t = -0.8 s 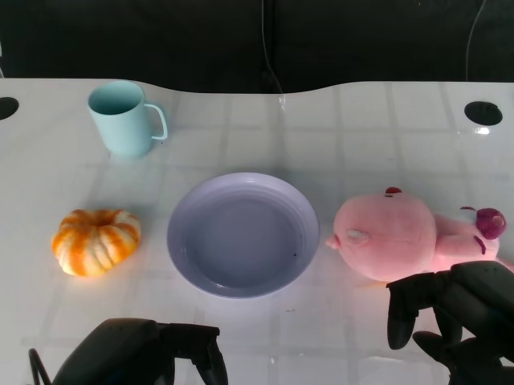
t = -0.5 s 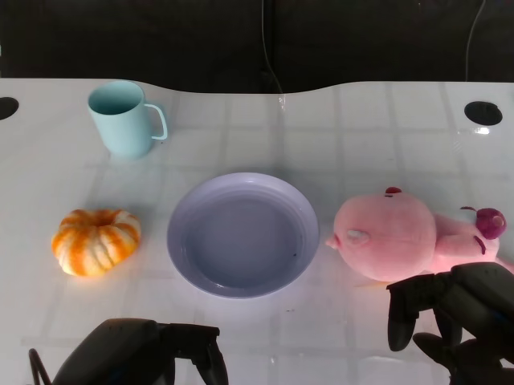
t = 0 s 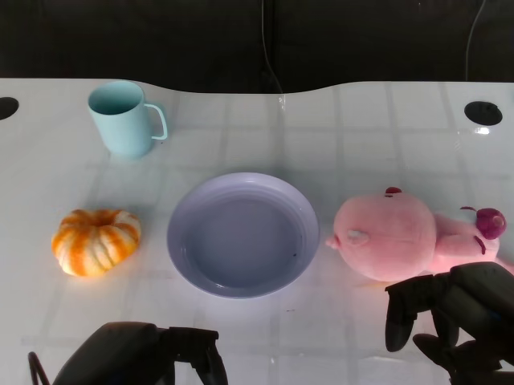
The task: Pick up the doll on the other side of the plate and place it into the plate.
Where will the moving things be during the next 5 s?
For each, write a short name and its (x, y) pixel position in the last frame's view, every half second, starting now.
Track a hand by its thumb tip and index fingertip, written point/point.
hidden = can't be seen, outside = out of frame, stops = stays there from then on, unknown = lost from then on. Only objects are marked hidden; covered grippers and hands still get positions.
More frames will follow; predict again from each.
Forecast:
left robot hand: (200, 383)/(219, 383) (198, 383)/(218, 383) (197, 383)/(217, 383) (198, 383)/(218, 383) (202, 383)/(222, 383) (214, 383)/(232, 383) (213, 383)/(230, 382) (211, 382)/(226, 379) stops
right robot hand: (414, 338)/(392, 351) (393, 323)/(358, 286) (395, 312)/(377, 203) (409, 293)/(410, 172) (423, 290)/(425, 170) (421, 306)/(415, 185) (418, 310)/(408, 193) (415, 308)/(405, 191) (421, 295)/(410, 189) (430, 279)/(417, 188) (438, 264)/(424, 186)

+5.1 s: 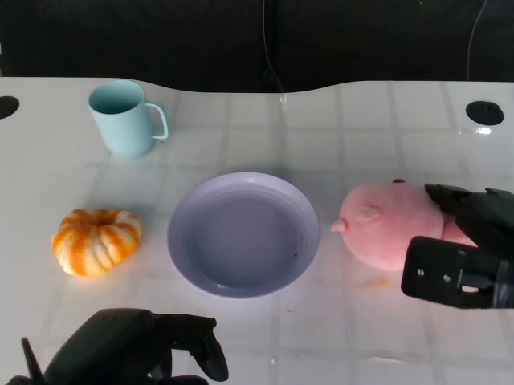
pink plush doll: (426, 231) (423, 229) (411, 223) (385, 210) (359, 197) (308, 204) (252, 217) (251, 225) (250, 234) stops
left robot hand: (207, 383)/(223, 380) (208, 382)/(223, 380) (209, 382)/(225, 380) (211, 383)/(228, 382) (213, 383)/(231, 383) (218, 383)/(237, 383) (223, 383)/(243, 383) (225, 383)/(244, 383) (226, 383)/(245, 383) (221, 383)/(239, 383) (214, 383)/(232, 383)
right robot hand: (440, 261)/(426, 186) (436, 251)/(420, 185) (424, 239)/(406, 179) (400, 225)/(381, 165) (376, 211)/(355, 152) (327, 214)/(304, 158) (271, 221)/(247, 169) (283, 229)/(252, 160) (294, 237)/(257, 151) (372, 273)/(339, 248) (419, 307)/(394, 319)

